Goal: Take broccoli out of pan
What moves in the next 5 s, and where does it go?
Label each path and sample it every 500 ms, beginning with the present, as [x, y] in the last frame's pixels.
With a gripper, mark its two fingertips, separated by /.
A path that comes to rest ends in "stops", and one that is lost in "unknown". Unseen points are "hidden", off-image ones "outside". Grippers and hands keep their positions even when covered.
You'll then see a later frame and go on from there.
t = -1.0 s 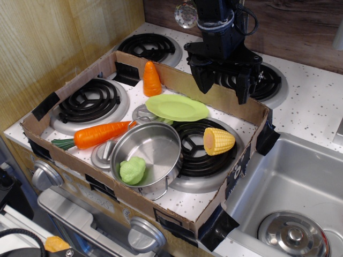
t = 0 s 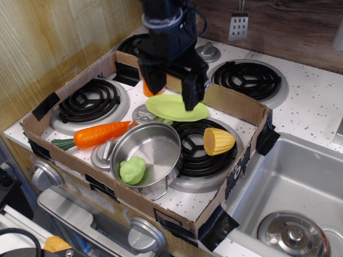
green toy broccoli: [132, 170] [132, 170] [132, 170] [132, 170] [132, 170] [132, 173] [131, 176] [133, 158] [129, 123] [108, 100] [95, 84]
black robot gripper: [155, 94]/[189, 110] [136, 110]/[162, 134] [133, 130]/[150, 157] [129, 141]/[144, 171] [128, 148]/[141, 178] [129, 157]/[141, 183] [129, 167]/[140, 188] [133, 149]/[145, 169] [130, 116]/[141, 135] [112, 100]/[112, 113] [103, 95]/[90, 98]

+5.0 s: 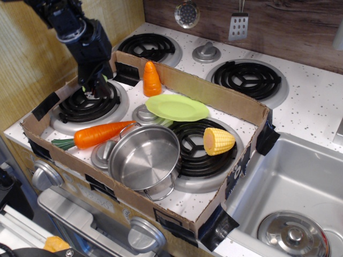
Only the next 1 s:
green toy broccoli: [95, 84] [90, 92] [89, 99]
black robot gripper: [103, 95]/[90, 98] [99, 104]/[84, 107] [98, 112]/[83, 114]

